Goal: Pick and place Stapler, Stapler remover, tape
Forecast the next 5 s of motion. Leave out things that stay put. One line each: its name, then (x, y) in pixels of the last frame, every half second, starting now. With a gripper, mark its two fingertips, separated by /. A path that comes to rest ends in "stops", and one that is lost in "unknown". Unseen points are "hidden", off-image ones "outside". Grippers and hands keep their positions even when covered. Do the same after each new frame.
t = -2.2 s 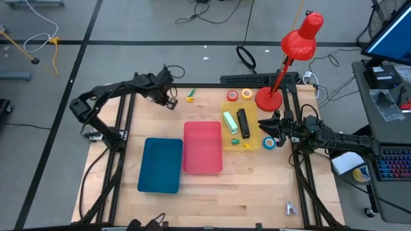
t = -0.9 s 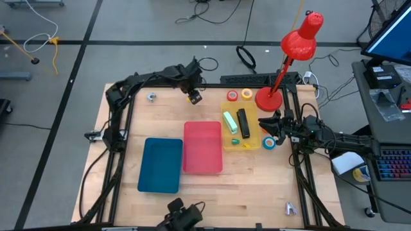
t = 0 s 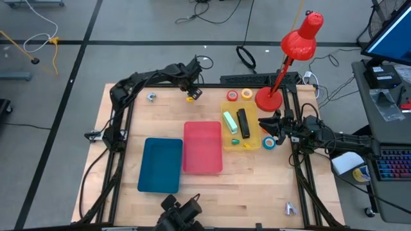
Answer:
small green stapler: hidden hidden hidden hidden hidden (228, 96) (232, 105) (236, 114) (233, 102) (230, 90) (231, 97)
robot's left gripper: (187, 87)/(192, 92) (188, 91)/(193, 95) (188, 93)/(193, 97) (189, 95)/(190, 96) (201, 91)/(202, 92) (228, 103)/(229, 103) (235, 113)/(235, 114) (237, 117)/(237, 118) (239, 106)/(239, 107) (233, 89)/(234, 90) (232, 98)/(233, 100)
robot's right gripper: (259, 123)/(259, 120) (259, 123)/(259, 120) (259, 121)/(259, 118) (259, 121)/(259, 118) (260, 117)/(260, 114) (254, 108)/(255, 107) (240, 103)/(240, 103) (236, 105)/(236, 105) (233, 113)/(233, 113) (238, 134)/(238, 134) (247, 140)/(247, 140)

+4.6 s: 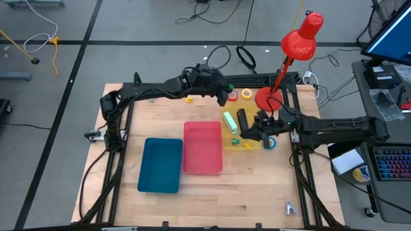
small green stapler: (229, 88) (231, 97) hidden hidden hidden hidden hidden (231, 110) stops
robot's left gripper: (231, 88)/(233, 89) (233, 100)/(235, 102) (232, 106)/(233, 108) (234, 108)/(235, 110) (233, 110)/(234, 114) (231, 107)/(233, 113) (233, 109)/(234, 116) (228, 102)/(229, 110) (192, 92)/(196, 98) (183, 95)/(185, 101) (183, 98)/(185, 104)
robot's right gripper: (240, 135)/(240, 135) (247, 139)/(247, 139) (247, 139)/(247, 139) (247, 139)/(247, 139) (247, 139)/(247, 139) (247, 139)/(247, 139) (245, 126)/(245, 126) (243, 123)/(243, 123) (248, 120)/(248, 120) (249, 118)/(250, 117) (258, 118)/(260, 115)

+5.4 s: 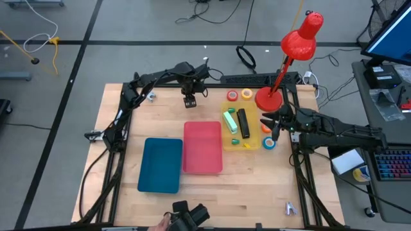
robot's left gripper: (187, 96)/(188, 102) (188, 95)/(189, 102) (185, 96)/(186, 105) (187, 96)/(188, 105) (190, 99)/(190, 103) (192, 97)/(192, 99) (227, 111)/(227, 113) (238, 130)/(237, 132) (232, 137)/(232, 139) (231, 138)/(231, 141) (231, 132)/(232, 140)

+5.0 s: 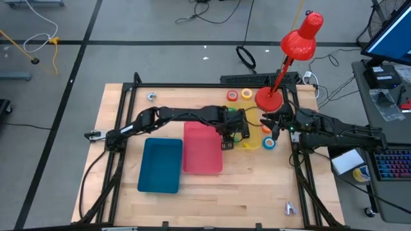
robot's left gripper: (231, 132)/(232, 140) (229, 112)/(230, 122) (218, 101)/(220, 110) (191, 93)/(195, 101) (172, 93)/(177, 99) stops
robot's right gripper: (260, 120)/(262, 115) (258, 122)/(260, 118) (259, 118)/(260, 114) (264, 131)/(265, 127) (274, 140)/(275, 136) (272, 145)/(273, 141) (270, 149)/(271, 145) (271, 145)/(273, 140) (270, 149)/(273, 141) (266, 148)/(269, 141) (265, 148)/(270, 142)

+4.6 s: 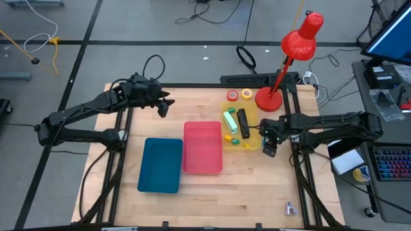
blue tape roll: (269, 143) hidden hidden (271, 146) (263, 149) (243, 136) (231, 124) (224, 121) (220, 120) (217, 120) (215, 120)
robot's left gripper: (170, 94)/(175, 100) (170, 94)/(175, 100) (170, 94)/(175, 101) (171, 95)/(176, 102) (174, 98)/(178, 104) (185, 96)/(187, 104) (203, 99)/(206, 109) (209, 105)/(212, 114) (212, 114)/(214, 121) stops
robot's right gripper: (266, 148)/(269, 141) (265, 148)/(270, 142) (265, 150)/(271, 145) (267, 150)/(269, 148) (262, 158)/(263, 158) (242, 132)/(241, 131) (232, 125)/(231, 124) (223, 128)/(222, 127) (219, 124)/(219, 123) (216, 124)/(216, 123) (213, 125)/(212, 124)

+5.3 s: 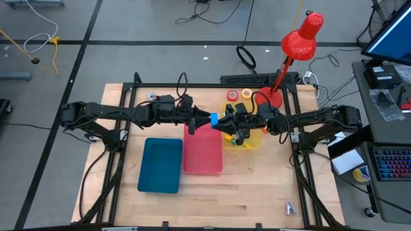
blue tape roll: (214, 121) (213, 122) (210, 123) (186, 130) (163, 145) (155, 150) stops
robot's left gripper: (212, 115)/(213, 120) (213, 119)/(213, 119) (211, 120)/(212, 120) (187, 122)/(187, 123) (157, 143)/(158, 143) (150, 146)/(151, 147) (149, 146)/(151, 148) (147, 144)/(153, 149) (157, 123)/(164, 128) (167, 111)/(174, 115) (172, 108)/(177, 113)
robot's right gripper: (213, 125)/(212, 124) (211, 125)/(210, 124) (210, 129)/(209, 124) (211, 127)/(209, 123) (211, 121)/(210, 117) (211, 121)/(210, 117) (211, 121)/(210, 117) (213, 121)/(211, 116) (237, 114)/(239, 109) (259, 132)/(262, 129) (269, 136)/(273, 133)

